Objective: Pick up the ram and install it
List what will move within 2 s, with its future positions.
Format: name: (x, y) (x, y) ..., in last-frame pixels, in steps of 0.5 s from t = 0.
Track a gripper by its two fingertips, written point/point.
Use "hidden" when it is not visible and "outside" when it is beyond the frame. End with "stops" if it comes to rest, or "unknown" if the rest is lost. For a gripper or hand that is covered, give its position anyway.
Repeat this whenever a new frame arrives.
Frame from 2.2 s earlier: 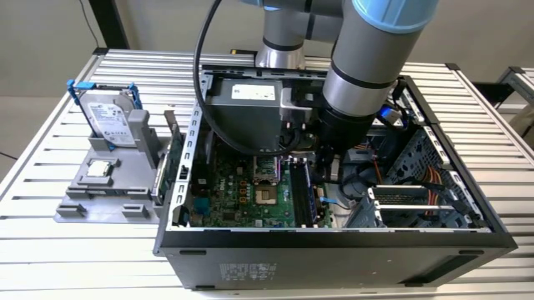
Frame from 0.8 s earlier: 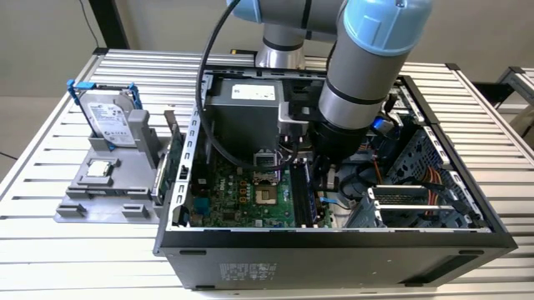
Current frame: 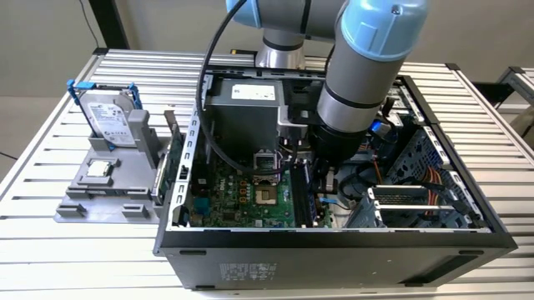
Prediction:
gripper: (313, 191)/(313, 191) (315, 185)/(315, 185) (318, 179)/(318, 179) (319, 175)/(319, 175) (321, 171)/(321, 171)

